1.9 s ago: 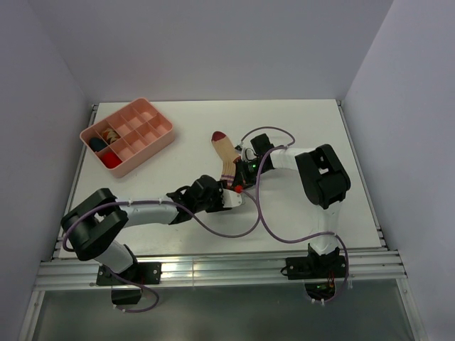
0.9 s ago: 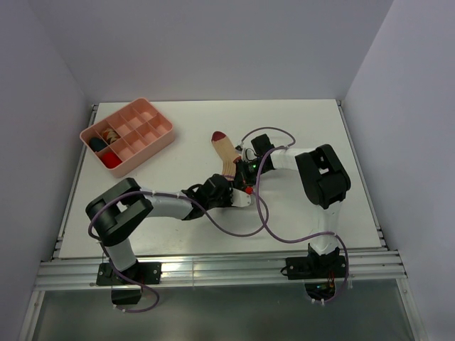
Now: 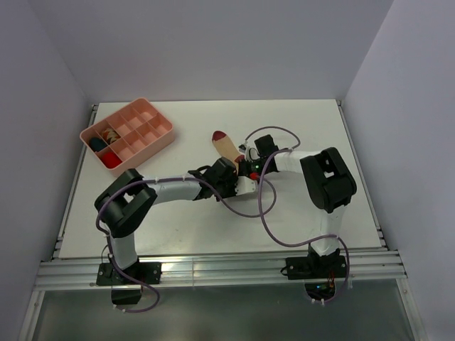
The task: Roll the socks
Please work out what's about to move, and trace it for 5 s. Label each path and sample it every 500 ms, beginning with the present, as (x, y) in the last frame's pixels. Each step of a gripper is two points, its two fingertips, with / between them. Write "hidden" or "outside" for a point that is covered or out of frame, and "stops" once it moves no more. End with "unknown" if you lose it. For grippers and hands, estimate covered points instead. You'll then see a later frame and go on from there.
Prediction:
tan sock with maroon toe: (230, 158) (231, 162) (229, 166) (224, 169) (220, 170) (218, 170) (216, 170) stops
robot's left gripper: (230, 191)/(230, 191) (235, 192)/(235, 192) (228, 191)/(228, 191) (219, 198)/(219, 198) (217, 199)/(217, 199) (215, 200)/(215, 200) (210, 195)/(212, 196) (188, 140)/(199, 145) (164, 136)/(179, 146) (196, 183)/(202, 198) (206, 190)/(209, 204)
robot's right gripper: (233, 190)/(234, 190) (249, 176)/(256, 177) (259, 177)/(268, 176) (220, 194)/(226, 185) (217, 206)/(222, 197) (216, 204)/(219, 197) (214, 199)/(214, 199) (212, 201)/(212, 201) (211, 199)/(211, 199) (215, 198)/(215, 198) (216, 199)/(216, 199)

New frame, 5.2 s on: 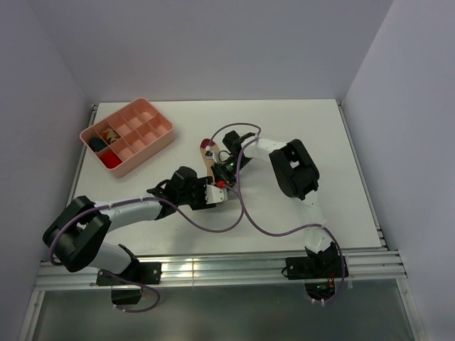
robot's left gripper: (209, 186)/(211, 200) (210, 193)/(211, 205) (210, 195)/(210, 198) (213, 196)/(213, 196) (214, 195)/(214, 195) (215, 197)/(215, 197) (211, 199)/(211, 199) stops
robot's right gripper: (216, 199)/(216, 199) (216, 199)/(216, 199) (216, 199)/(216, 199) (220, 192)/(223, 191) (260, 153)/(268, 153) (244, 186)/(254, 179) (217, 205)/(225, 194) (213, 210)/(218, 199) (212, 208)/(216, 197) (213, 205)/(216, 197) (214, 199)/(214, 199)

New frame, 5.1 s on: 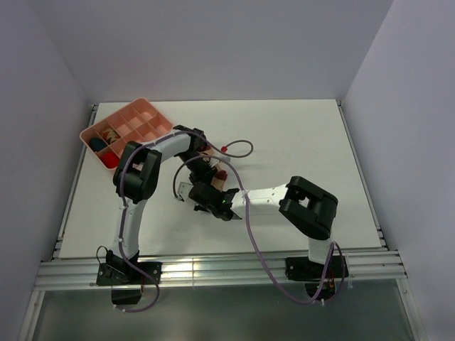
robot's left gripper: (207, 197)/(208, 198) (200, 170)/(204, 174) (154, 122)/(170, 128) (161, 145)/(175, 156) (195, 185)/(201, 199) (204, 194)/(207, 208) (207, 194)/(208, 206) (208, 196)/(209, 205) (211, 201)/(211, 201) stops
robot's right gripper: (213, 198)/(213, 198) (212, 198)/(212, 198) (210, 199)/(210, 199) (206, 199)/(206, 199) (212, 203)/(212, 203) (213, 203)/(213, 203) (213, 204)/(213, 204) (213, 203)/(213, 203) (215, 203)/(216, 203) (235, 162)/(242, 160) (269, 152)/(279, 150)

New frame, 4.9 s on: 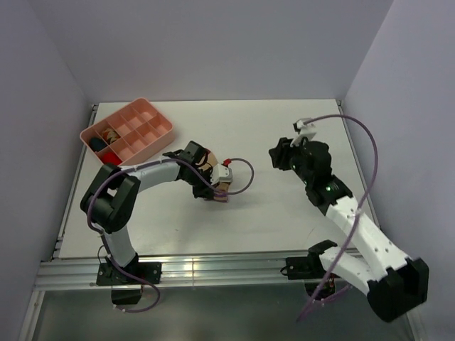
tan sock with maroon toe: (217, 175) (216, 175) (216, 175) (215, 173) (214, 172) (214, 172) (214, 172) (213, 170) (212, 169) stops
robot's left gripper: (213, 198)/(213, 198) (212, 197)/(212, 197) (211, 196)/(211, 196) (210, 192)/(210, 192) (210, 192)/(210, 192) (211, 192)/(211, 192) (211, 192)/(211, 192) (210, 191)/(210, 191) (204, 182)/(206, 186) (170, 134)/(180, 140) (170, 148)/(181, 159)
robot's right gripper: (269, 150)/(279, 148) (237, 182)/(246, 176) (234, 198)/(253, 184) (221, 214)/(233, 197) (214, 199)/(222, 184) (215, 201)/(221, 188) (211, 197)/(217, 185) (212, 190)/(213, 189) (211, 188)/(211, 187) stops

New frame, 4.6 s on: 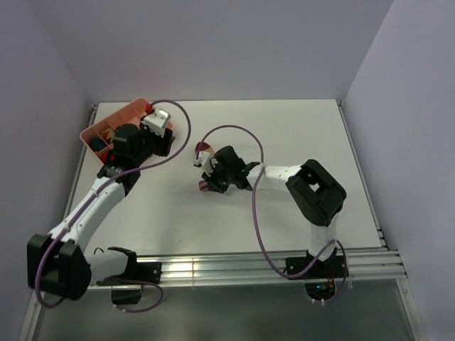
tan sock with maroon toe: (209, 168) (210, 167) (211, 167) (212, 170) (212, 170) (212, 169) (215, 169) stops
robot's left gripper: (163, 130)/(175, 137) (180, 160)/(189, 172) (198, 186)/(202, 199) (204, 183)/(206, 195) (205, 183)/(207, 196) (208, 183)/(209, 195) (210, 186)/(210, 192) (213, 186)/(214, 191) stops
robot's right gripper: (210, 188)/(211, 187) (208, 187)/(209, 186) (210, 187)/(211, 186) (211, 189)/(211, 189) (211, 190)/(212, 190) (211, 191)/(212, 190) (213, 190)/(214, 189) (232, 163)/(242, 159) (265, 145)/(280, 142) (236, 182)/(249, 171) (224, 198)/(232, 185)

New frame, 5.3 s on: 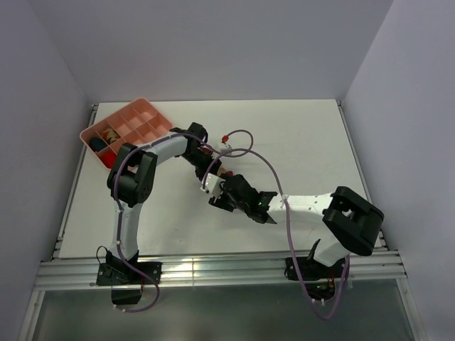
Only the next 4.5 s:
robot's right gripper: (221, 198)/(228, 183) (219, 196)/(224, 182) (220, 194)/(224, 180) (219, 193)/(224, 179) (219, 191)/(224, 178) (218, 193)/(223, 180) (217, 193)/(222, 181) (219, 195)/(223, 182) (219, 195)/(223, 183) (220, 188)/(221, 186)

